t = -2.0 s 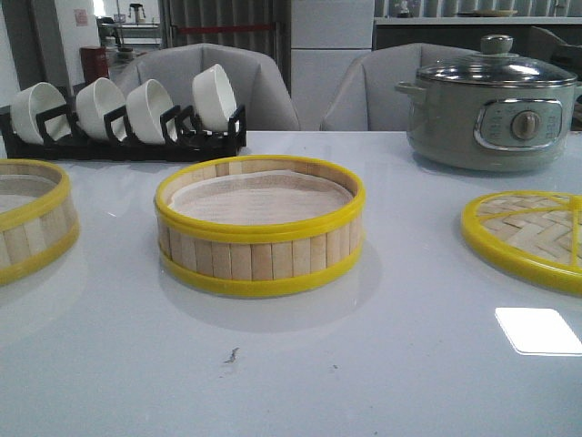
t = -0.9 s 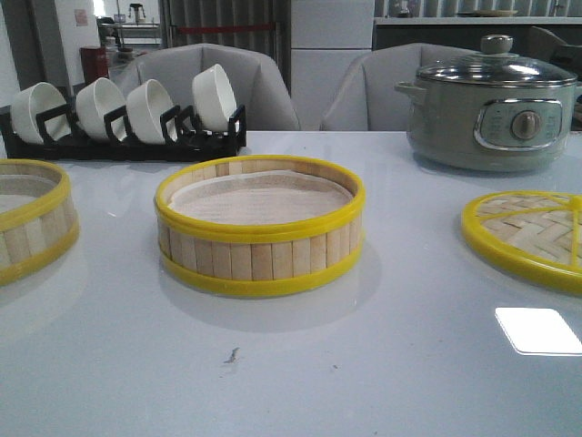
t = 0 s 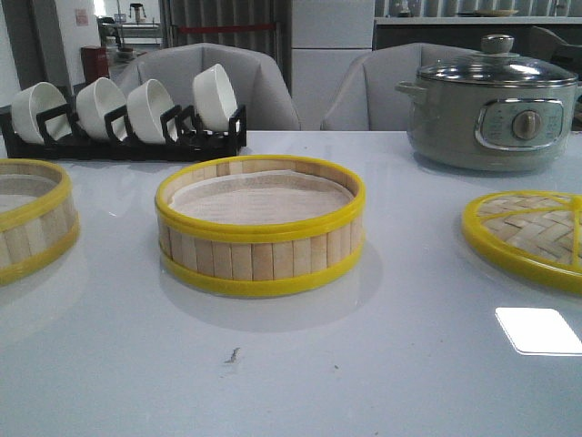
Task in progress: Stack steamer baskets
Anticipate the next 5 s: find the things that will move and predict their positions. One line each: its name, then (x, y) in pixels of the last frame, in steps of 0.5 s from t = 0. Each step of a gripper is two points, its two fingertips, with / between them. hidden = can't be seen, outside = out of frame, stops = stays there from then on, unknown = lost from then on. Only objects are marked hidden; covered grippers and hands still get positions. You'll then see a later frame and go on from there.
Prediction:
bamboo steamer basket with yellow rims: (18, 220) (18, 220) (18, 220) (18, 220) (18, 220) (99, 156) (215, 157) (254, 154) (261, 154) (265, 160) (267, 166)
left gripper: outside outside (0, 135)/(43, 135) (20, 163)/(52, 166) (40, 193)/(63, 199) (145, 117)/(164, 122) (280, 119)/(299, 125) (332, 151)/(352, 157) (341, 150)/(362, 157) (339, 151)/(360, 158) (335, 157)/(355, 164)

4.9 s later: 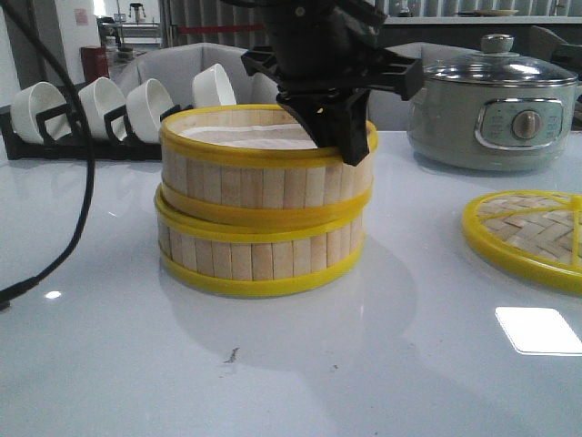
left gripper: (336, 157)/(356, 164) (332, 157)/(352, 163) (325, 154)/(351, 162) (318, 128)/(368, 140) (326, 96)/(379, 106) outside outside outside outside outside outside

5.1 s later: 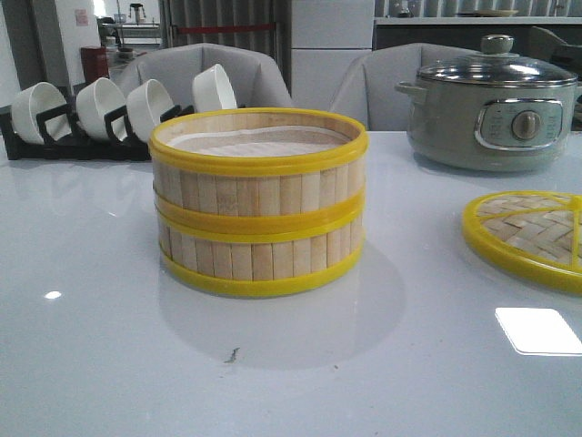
right gripper: outside outside outside (573, 176)/(580, 178) (568, 195)/(580, 196) (565, 201)/(580, 202) stops

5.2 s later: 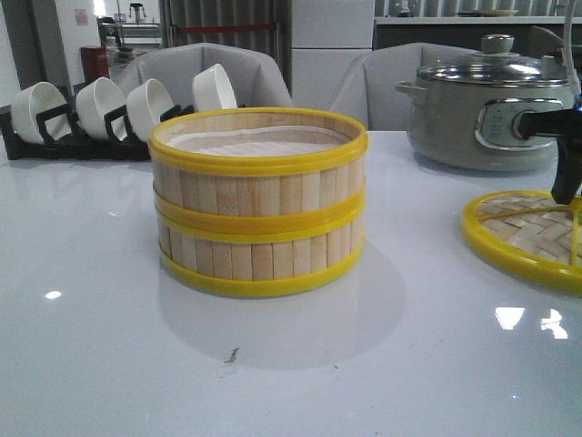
woven steamer lid with yellow rim: (562, 239) (562, 239) (560, 239) (493, 128) (342, 47) (249, 100) (253, 111) (257, 122) (259, 129) stops
right gripper: (563, 203)/(580, 205) (560, 210)/(580, 212) (561, 209)/(580, 210) (521, 119)/(547, 120) outside (243, 62)/(269, 61) (245, 74)/(271, 73) (247, 86)/(273, 84) (246, 93)/(276, 90) (240, 90)/(281, 86) outside

